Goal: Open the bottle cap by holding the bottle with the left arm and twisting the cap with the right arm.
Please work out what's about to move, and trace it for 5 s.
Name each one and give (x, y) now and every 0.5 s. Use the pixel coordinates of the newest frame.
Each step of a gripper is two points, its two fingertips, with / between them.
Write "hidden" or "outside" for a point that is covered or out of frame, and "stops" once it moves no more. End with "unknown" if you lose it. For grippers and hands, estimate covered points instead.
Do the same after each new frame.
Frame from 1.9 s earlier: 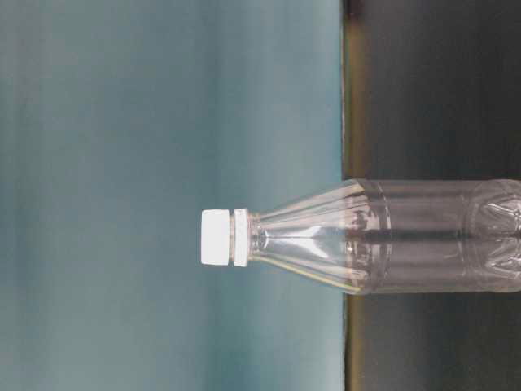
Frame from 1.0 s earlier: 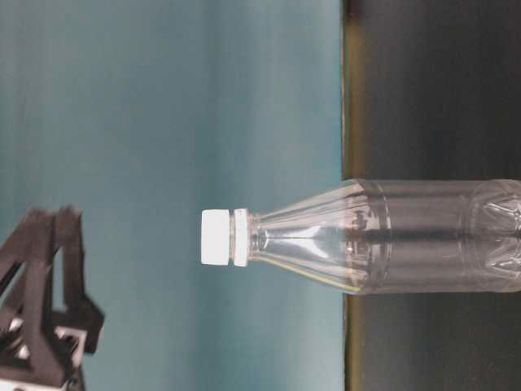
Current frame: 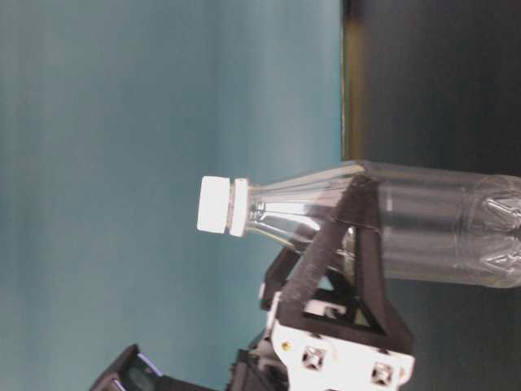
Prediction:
clear plastic bottle: (388, 221) (387, 259) (388, 259) (388, 256) (388, 255) (388, 254) (388, 253) (388, 253) (389, 249) stops
white bottle cap: (214, 204) (212, 270) (212, 264) (212, 257) (212, 256) (213, 253) (213, 251) (213, 258) (215, 247) (213, 244) (213, 242)
left gripper: outside outside outside (119, 121)/(51, 175) (183, 190)/(135, 262) (223, 220)/(193, 290) (218, 232)/(206, 272) (209, 249)/(206, 265) (211, 261)/(214, 239) (209, 258)/(215, 228) (208, 252)/(214, 216)
right gripper: (366, 177)/(326, 207) (508, 218)/(449, 236) (516, 226)/(454, 239) (517, 223)/(456, 239) (517, 223)/(456, 239) (517, 221)/(456, 238) (518, 220)/(456, 237) stops

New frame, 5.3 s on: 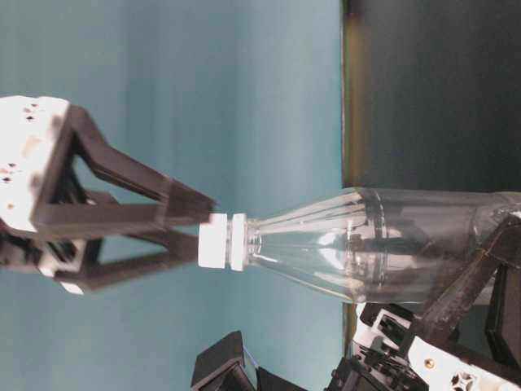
left gripper: (207, 248)/(214, 209) (209, 228)/(206, 234) (211, 207)/(197, 260) (216, 201)/(200, 268) (225, 213)/(216, 254) (216, 227)/(217, 246) (212, 254)/(221, 238) (212, 261)/(223, 233) (212, 261)/(224, 228) (218, 259)/(235, 216) (180, 223)/(186, 179)

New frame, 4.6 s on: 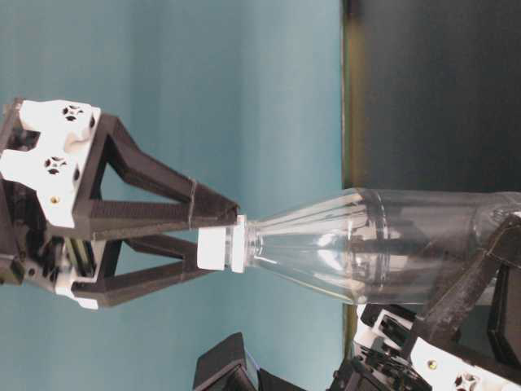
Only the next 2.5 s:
clear plastic bottle: (388, 247) (388, 248) (388, 246) (388, 250) (379, 255) (366, 254)
white bottle cap: (212, 243) (212, 245) (212, 242) (212, 249) (200, 254) (184, 244)
left gripper: (220, 259)/(239, 213) (169, 213)/(173, 170) (147, 131)/(153, 111) (134, 82)/(142, 76) outside outside
right gripper: (519, 216)/(457, 234) (518, 216)/(457, 234) (517, 215)/(456, 233) (519, 217)/(459, 237) (512, 224)/(455, 245) (500, 229)/(444, 248)

